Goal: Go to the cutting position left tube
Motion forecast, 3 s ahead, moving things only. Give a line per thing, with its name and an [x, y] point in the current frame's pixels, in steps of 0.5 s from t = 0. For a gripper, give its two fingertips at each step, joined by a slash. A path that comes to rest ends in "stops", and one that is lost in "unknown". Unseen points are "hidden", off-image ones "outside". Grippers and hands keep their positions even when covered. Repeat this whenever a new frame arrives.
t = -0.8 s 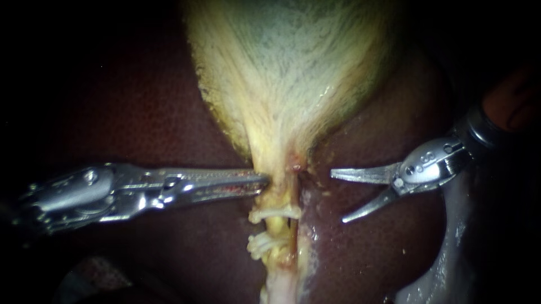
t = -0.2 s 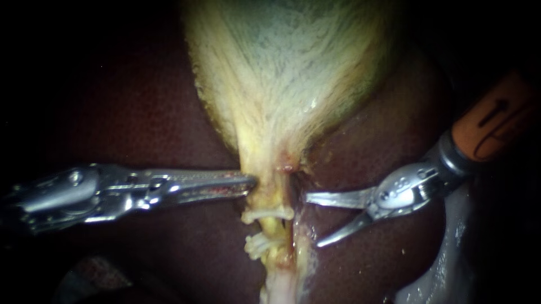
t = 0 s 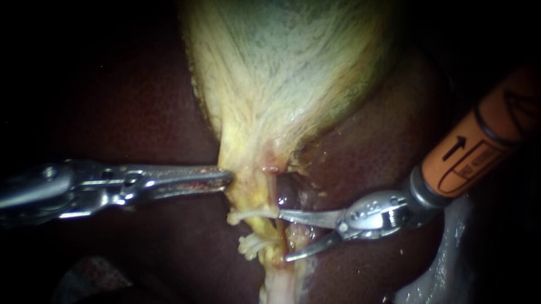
yellowish duct with white clips: [258, 218] [247, 217] stops
left gripper: [232, 175]/[231, 182] [218, 172]/[216, 180] [220, 179]/[218, 187] [222, 184]/[221, 192] [226, 184]/[225, 192] [231, 181]/[229, 189] [232, 179]/[231, 186]
right gripper: [277, 213]/[284, 259] [260, 221]/[264, 265] [255, 223]/[266, 261] [255, 225]/[253, 261] [254, 234]/[239, 264] [244, 252]/[231, 268] [236, 265]/[228, 272]

